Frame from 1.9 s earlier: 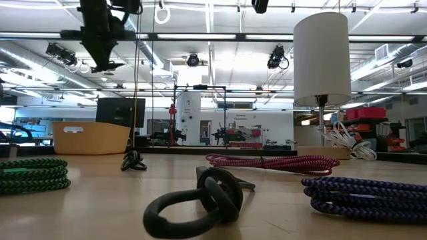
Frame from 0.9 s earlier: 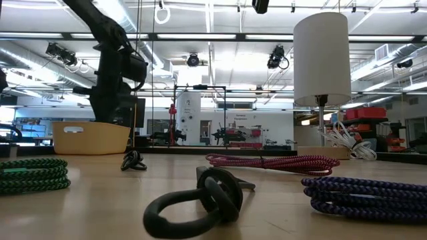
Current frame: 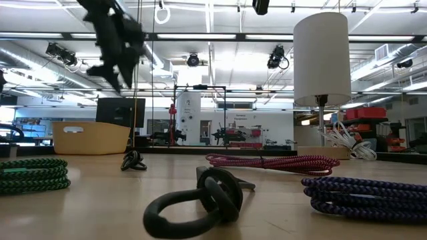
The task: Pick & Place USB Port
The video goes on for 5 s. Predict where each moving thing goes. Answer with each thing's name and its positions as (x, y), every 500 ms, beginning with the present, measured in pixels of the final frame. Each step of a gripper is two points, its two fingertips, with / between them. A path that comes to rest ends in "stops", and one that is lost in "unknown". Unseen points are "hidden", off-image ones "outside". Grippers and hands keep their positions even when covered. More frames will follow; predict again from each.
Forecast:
green braided cable: (32, 176) (32, 176) (32, 176) (32, 176) (32, 176) (53, 108) (78, 24) hidden hidden hidden hidden
robot's left gripper: (121, 92)/(131, 87) (101, 29)/(109, 14) outside outside outside outside outside outside outside outside outside

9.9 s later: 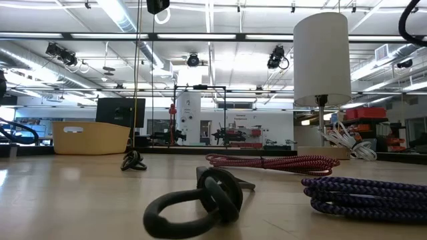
red braided cable: (275, 164) (275, 164) (275, 164) (275, 164) (275, 164) (275, 164) (275, 164) (276, 163) (275, 164) (276, 164) (354, 88)
robot's right gripper: outside outside outside (306, 2)/(307, 19) (272, 85)/(275, 93) (270, 127)/(273, 134) (262, 136)/(269, 147) (265, 151)/(273, 162) (269, 152)/(277, 163) (279, 171)/(281, 172) (328, 100)/(328, 100)

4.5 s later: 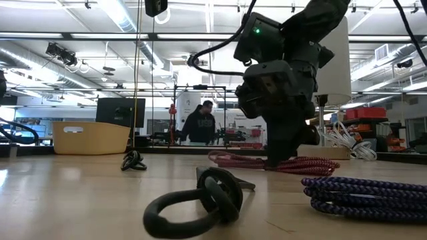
red braided cable: (276, 164) (354, 88) (417, 28) hidden hidden hidden hidden hidden hidden hidden hidden
robot's left gripper: outside outside outside outside outside outside outside outside outside (185, 2)/outside (185, 5)/outside
robot's right gripper: (279, 171)/(281, 172) (328, 100)/(328, 100) outside outside outside outside outside outside outside outside outside

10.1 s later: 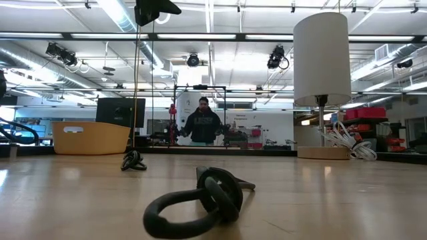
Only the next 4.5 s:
knotted black USB cable: (133, 161) (133, 161) (133, 161) (133, 161) (133, 161) (133, 161) (133, 161) (127, 161) (120, 121) (107, 78)
robot's left gripper: (179, 12)/outside (180, 12)/outside (181, 11)/outside (142, 48)/(153, 30) (130, 102)/(151, 95) (111, 141)/(135, 140) (126, 151)/(150, 149) (114, 172)/(122, 172) (122, 124)/(123, 123) (108, 72)/(109, 72)

